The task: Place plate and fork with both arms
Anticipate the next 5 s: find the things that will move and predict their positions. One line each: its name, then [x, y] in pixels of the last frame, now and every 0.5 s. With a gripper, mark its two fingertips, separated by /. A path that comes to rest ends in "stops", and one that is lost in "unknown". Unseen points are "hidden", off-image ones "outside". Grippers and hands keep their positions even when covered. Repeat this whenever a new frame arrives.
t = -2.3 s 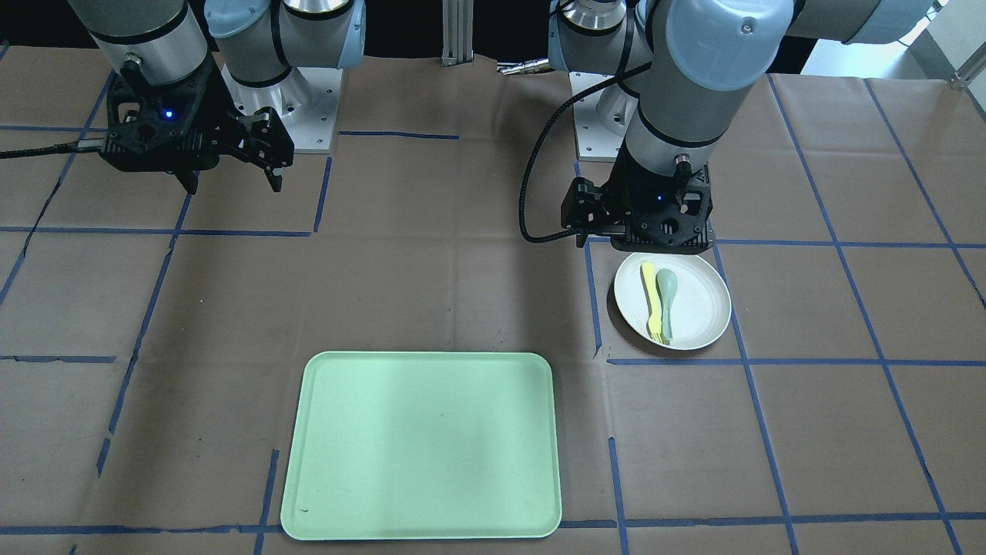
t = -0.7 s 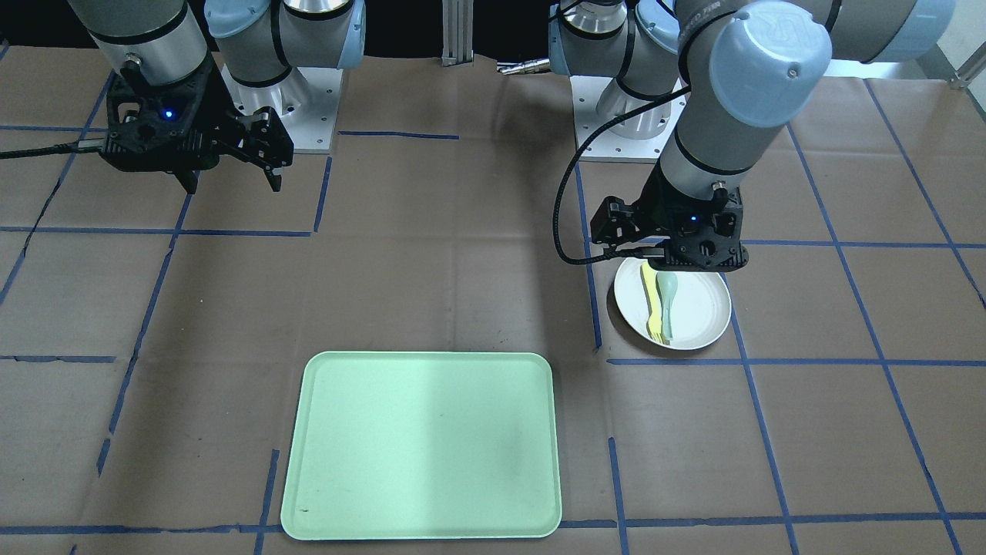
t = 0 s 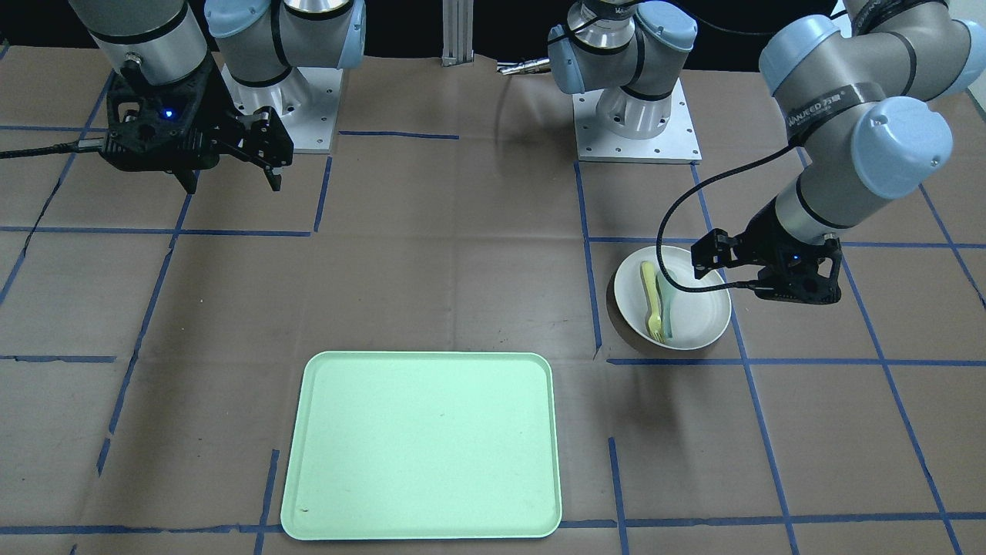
white round plate: [672, 298] [672, 298] [672, 298] [671, 299] [670, 302] [656, 316] [617, 337] [542, 366] [467, 399] [443, 422] [422, 443]
yellow plastic fork: [652, 301] [652, 301] [652, 301] [651, 302] [650, 305] [637, 321] [599, 345] [525, 376] [450, 409] [425, 431] [404, 449]
grey-green plastic spoon: [667, 302] [667, 302] [667, 302] [667, 303] [666, 306] [652, 320] [614, 342] [540, 371] [466, 404] [442, 426] [422, 446]
robot's left gripper: [754, 279]/[695, 273] [763, 293]/[712, 286] [754, 308]/[712, 300] [736, 314]/[710, 308] [722, 312]/[713, 310] [715, 316]/[713, 315] [676, 335]/[674, 335] [601, 359]/[599, 358] [531, 393]/[528, 393] [497, 426]/[494, 426] [488, 439]/[485, 439]

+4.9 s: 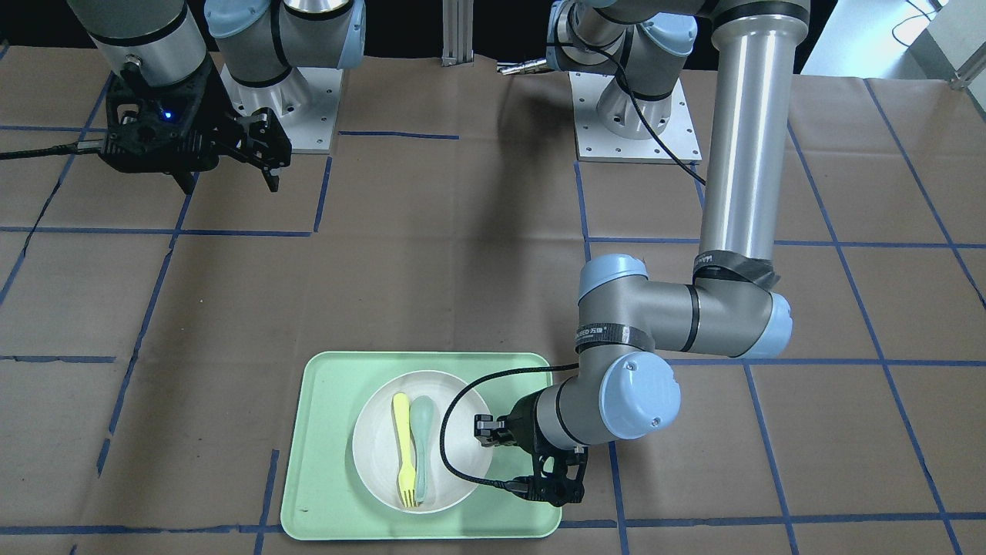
robot's left gripper: [488, 438]/[485, 438] [500, 433]/[471, 430] [542, 385]/[483, 382] [599, 292]/[529, 290] [630, 190]/[559, 188] [634, 187]/[569, 184] [643, 181]/[577, 178] stops
robot's right gripper: [274, 189]/[196, 190] [273, 188]/[195, 191] [272, 187]/[194, 192] [272, 187]/[194, 192] [270, 192]/[191, 197] [273, 245]/[191, 251] [363, 354]/[283, 364] [406, 414]/[342, 423] [399, 427]/[363, 432] [400, 427]/[370, 432] [403, 431]/[375, 435]

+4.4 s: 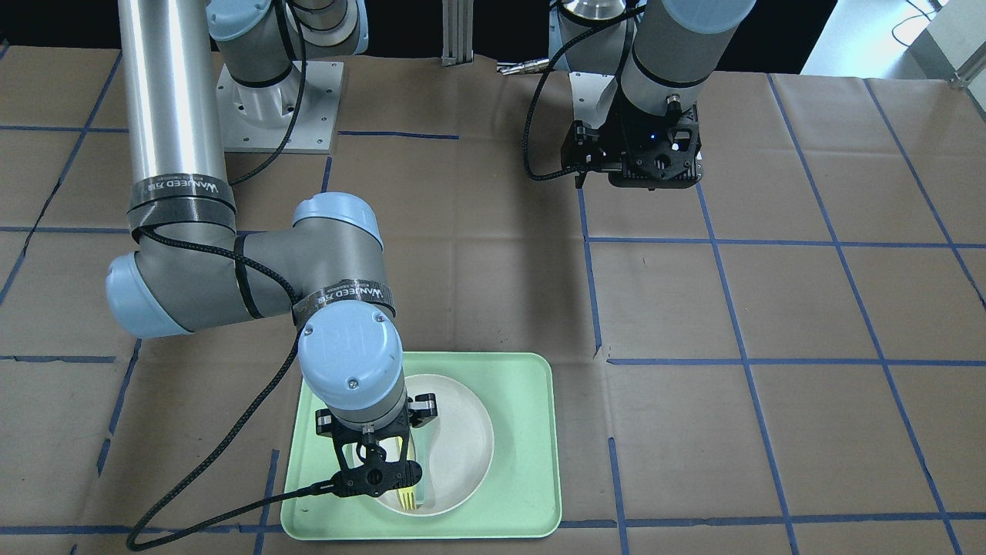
yellow plastic fork: [404, 452] [404, 452] [404, 452] [404, 452] [404, 452] [401, 453] [398, 454] [395, 456] [366, 453] [323, 448] [312, 448]
robot's right gripper: [399, 427]/[369, 431] [402, 429]/[373, 433] [406, 435]/[378, 439] [409, 435]/[381, 439] [413, 433]/[385, 437] [411, 438]/[385, 443] [403, 443]/[394, 445] [402, 441]/[396, 442] [386, 424]/[379, 424] [326, 430]/[320, 431] [329, 432]/[323, 432]

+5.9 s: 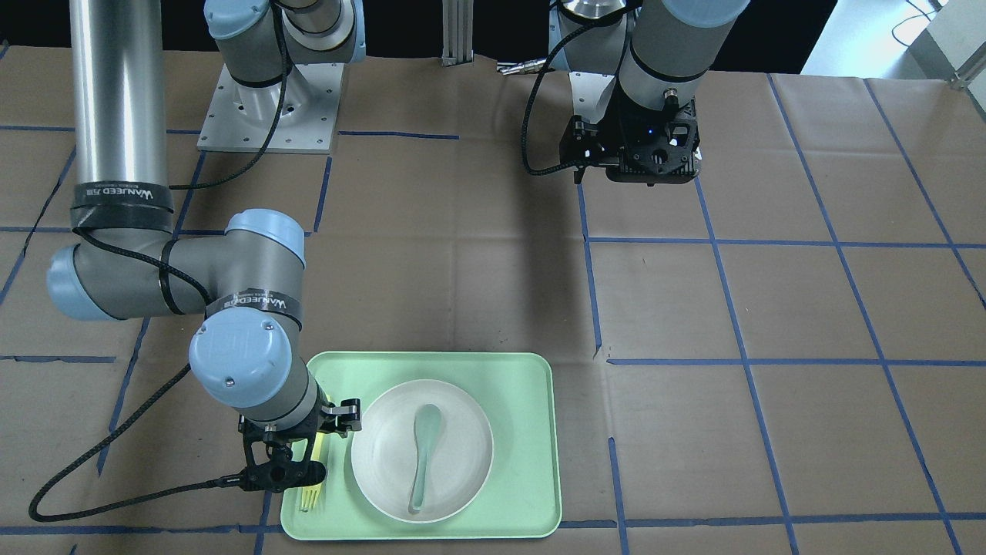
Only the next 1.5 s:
robot's right gripper: [342, 430]/[294, 434] [310, 369]/[236, 377] [264, 274]/[184, 280] [274, 215]/[195, 219]

